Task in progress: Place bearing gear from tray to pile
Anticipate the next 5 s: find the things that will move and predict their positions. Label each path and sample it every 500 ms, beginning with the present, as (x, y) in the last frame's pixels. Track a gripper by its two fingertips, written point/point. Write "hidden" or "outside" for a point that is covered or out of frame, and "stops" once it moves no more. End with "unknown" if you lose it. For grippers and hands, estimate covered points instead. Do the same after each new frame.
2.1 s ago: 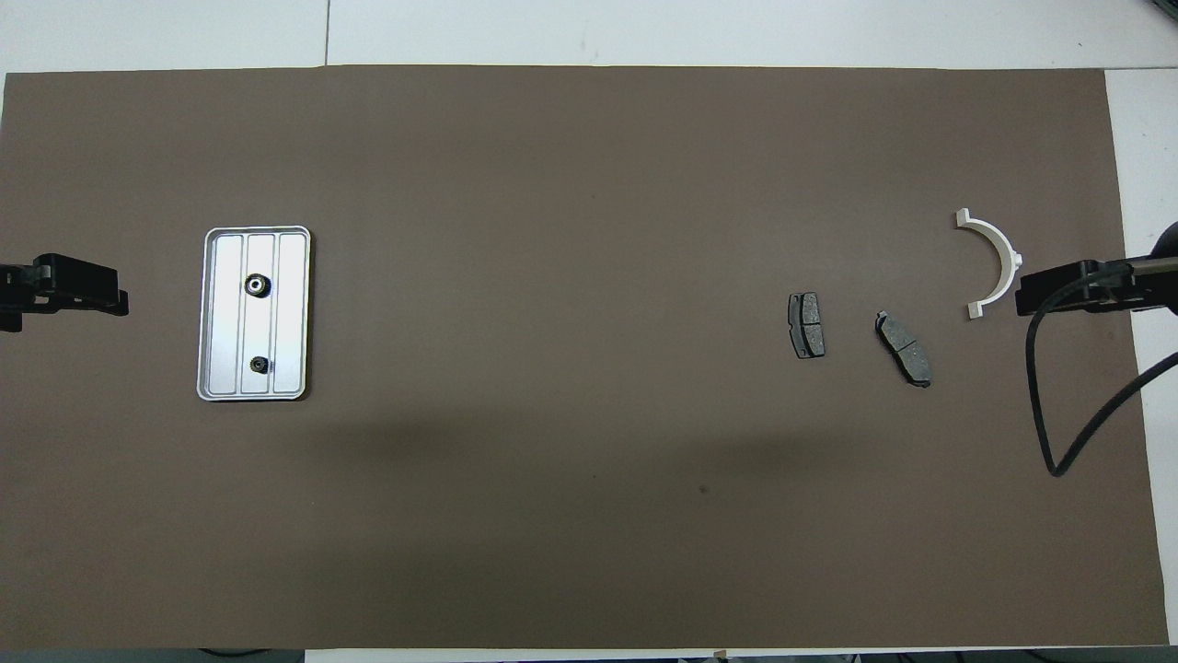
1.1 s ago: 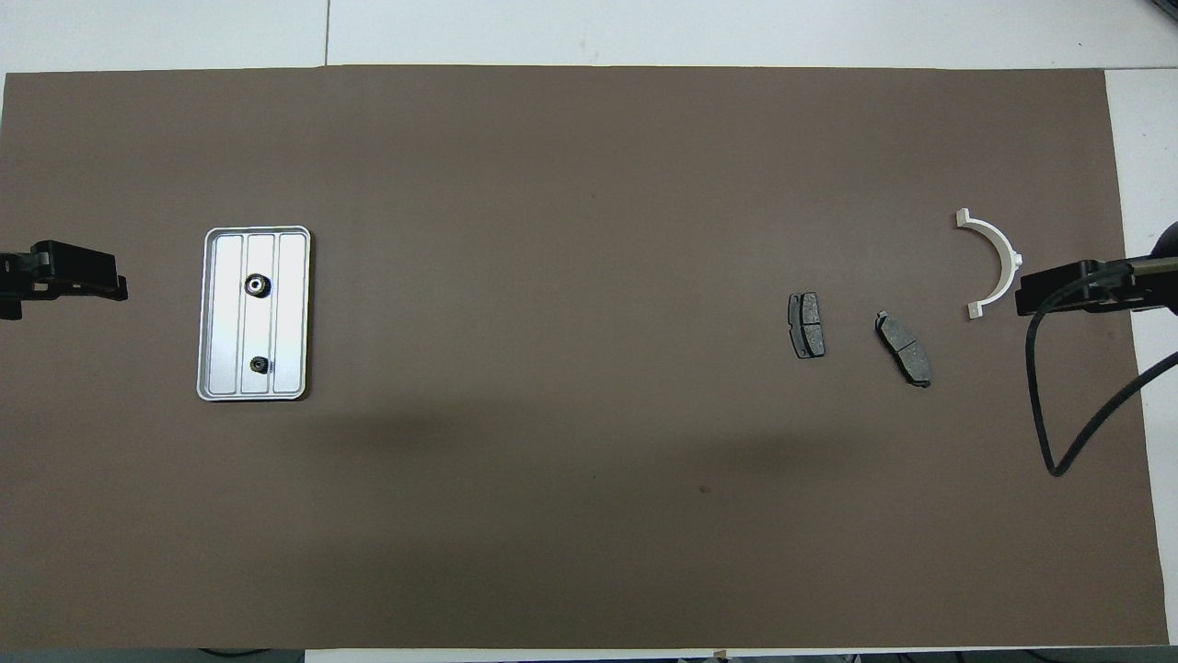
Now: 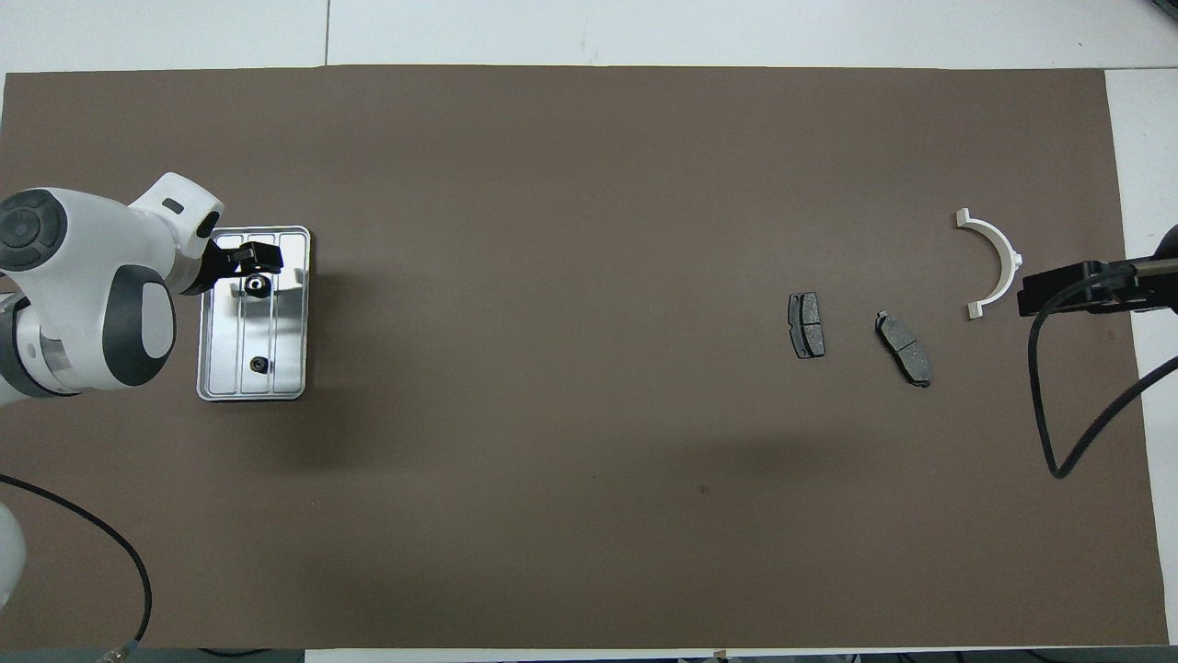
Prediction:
large black bearing gear: (258, 285) (258, 285) (258, 285) (258, 285) (300, 280) (421, 269) hidden (515, 328) stops
robot's left gripper: (270, 263)/(208, 277) (271, 266)/(209, 281) (273, 272)/(223, 285) (267, 273)/(234, 281) (288, 256)/(265, 266) (481, 276)/(461, 291) (516, 306)/(497, 320) (519, 311)/(488, 333) (383, 314)/(318, 339) (290, 333)/(222, 344) (284, 342)/(216, 352)
robot's right gripper: (1134, 298)/(1027, 302) (1131, 301)/(1023, 306) (1126, 303)/(1019, 310) (1042, 316)/(943, 323) (939, 315)/(853, 319) (926, 315)/(842, 319) (927, 315)/(842, 319) (899, 321)/(815, 319) (808, 336)/(729, 323) (681, 354)/(610, 340) (578, 348)/(514, 331)

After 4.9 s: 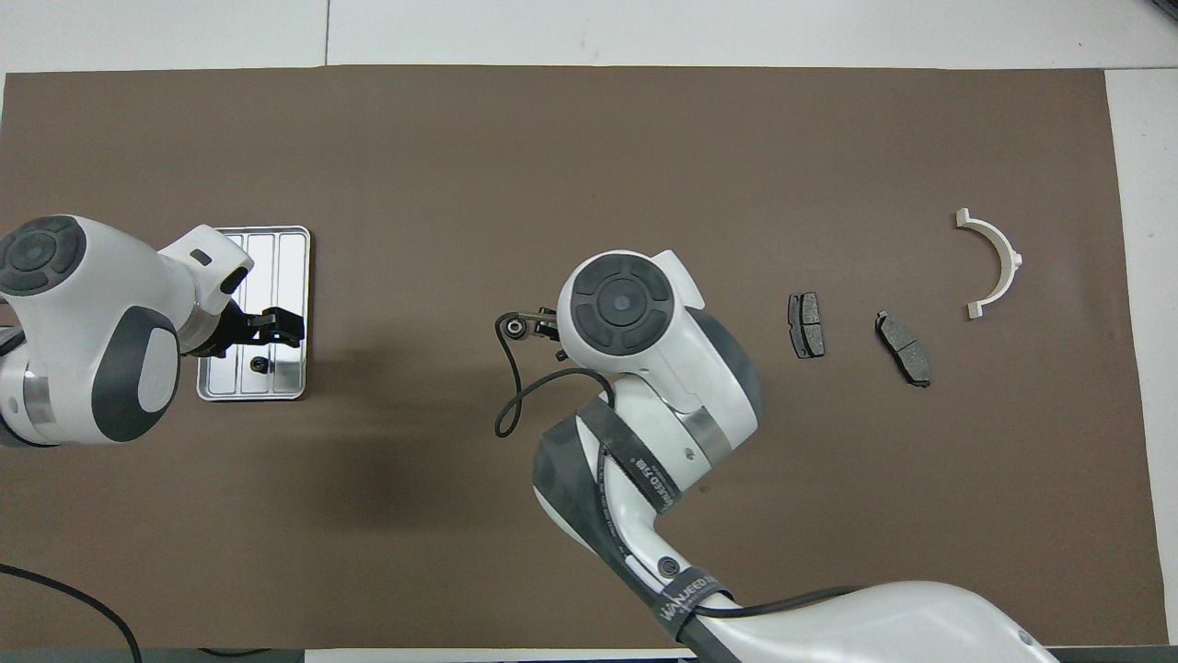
small black bearing gear: (260, 365) (260, 365) (260, 365) (260, 365) (260, 365) (260, 365) (260, 365) (281, 350) (346, 306) (472, 300) hidden
robot's left gripper: (290, 341)/(222, 352) (271, 345)/(204, 349) (276, 360)/(217, 368) (273, 360)/(225, 368) (275, 358)/(229, 367) (274, 359)/(233, 367) (277, 355)/(237, 363) (267, 358)/(251, 361) (335, 303)/(319, 310) (513, 298)/(500, 307) (519, 303)/(506, 312)
robot's right gripper: (588, 348)/(523, 330) (551, 344)/(490, 329) (551, 342)/(491, 325) (544, 341)/(489, 320) (539, 338)/(493, 321) (524, 330)/(502, 321) (527, 329)/(505, 320) (617, 265)/(592, 258) (812, 191)/(783, 194) (875, 183)/(851, 188) (856, 201)/(834, 206)

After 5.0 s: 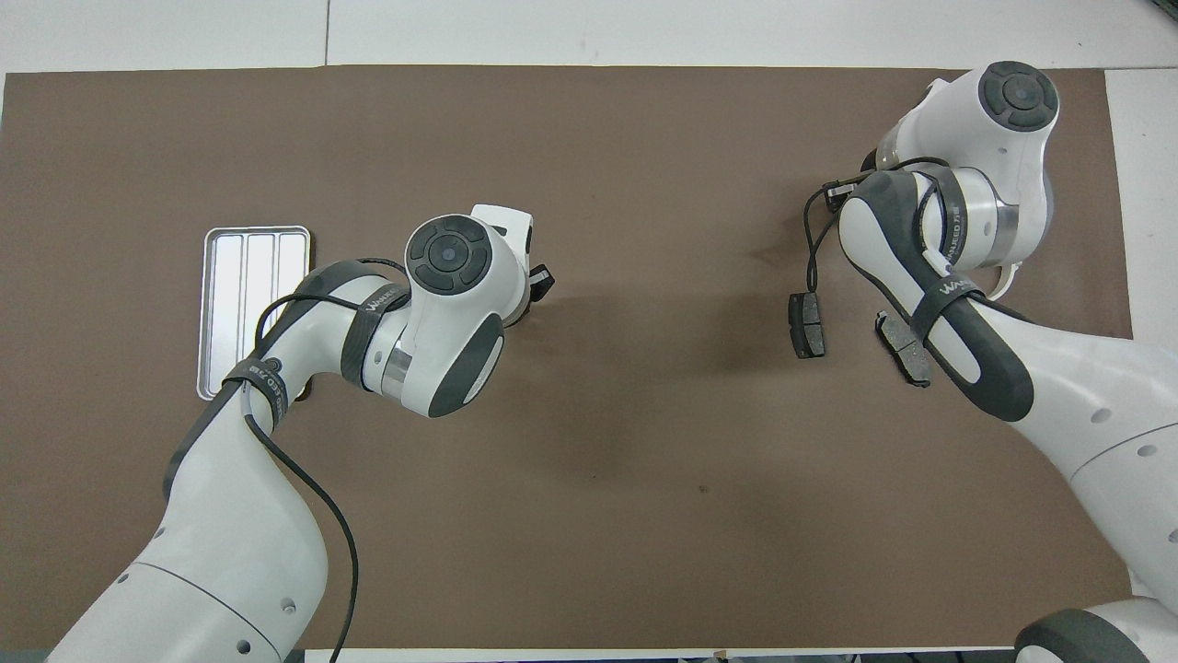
robot's left gripper: (519, 303)/(506, 312) (512, 295)/(483, 314) (286, 260)/(213, 296) (179, 301)/(92, 331) (165, 296)/(75, 322) (139, 301)/(45, 325) (146, 308)/(50, 330) (135, 307)/(37, 329) stops
robot's right gripper: (856, 201)/(834, 206) (861, 201)/(825, 209) (813, 214)/(744, 219) (643, 300)/(572, 286) (567, 339)/(501, 323) (557, 337)/(495, 322) (556, 342)/(497, 325) (546, 339)/(498, 324) (536, 331)/(505, 321) (534, 326)/(510, 317) (530, 323)/(515, 317)

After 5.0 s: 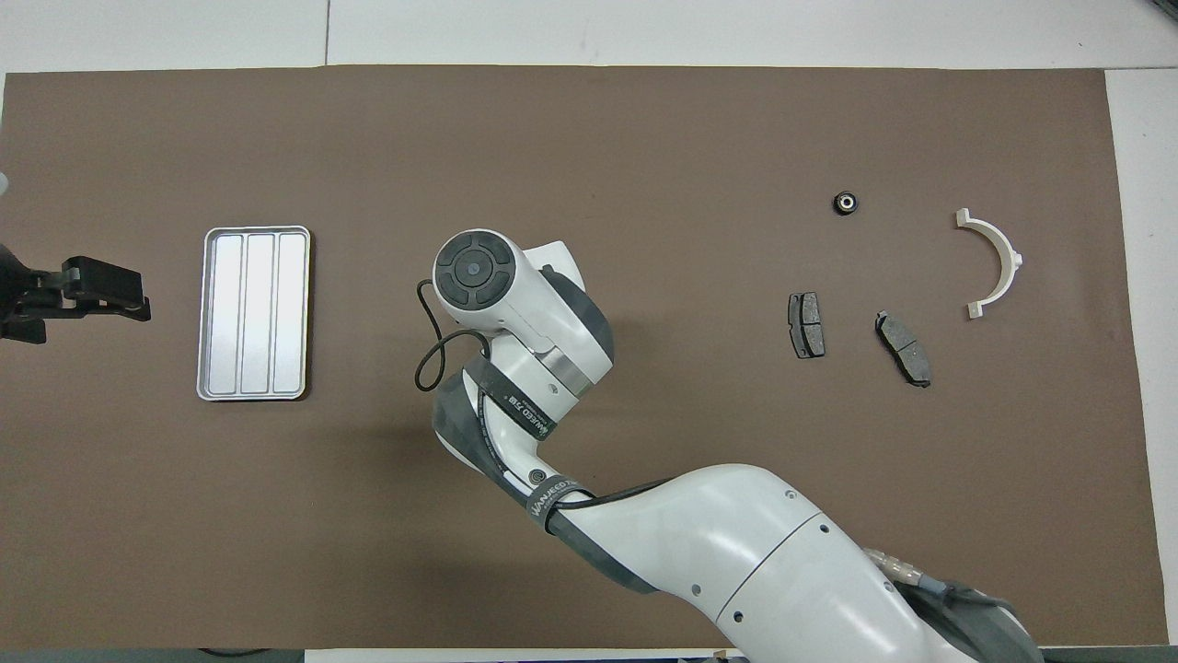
robot's right gripper: (530, 323)/(515, 317) (568, 291)/(553, 286) (695, 208)/(676, 207) (785, 186)/(769, 188) (789, 198)/(774, 200) (800, 197)/(761, 202) (821, 178)/(758, 185) (841, 169)/(776, 175) (935, 170)/(855, 174) (1013, 222)/(919, 231) (1123, 299)/(1016, 307)

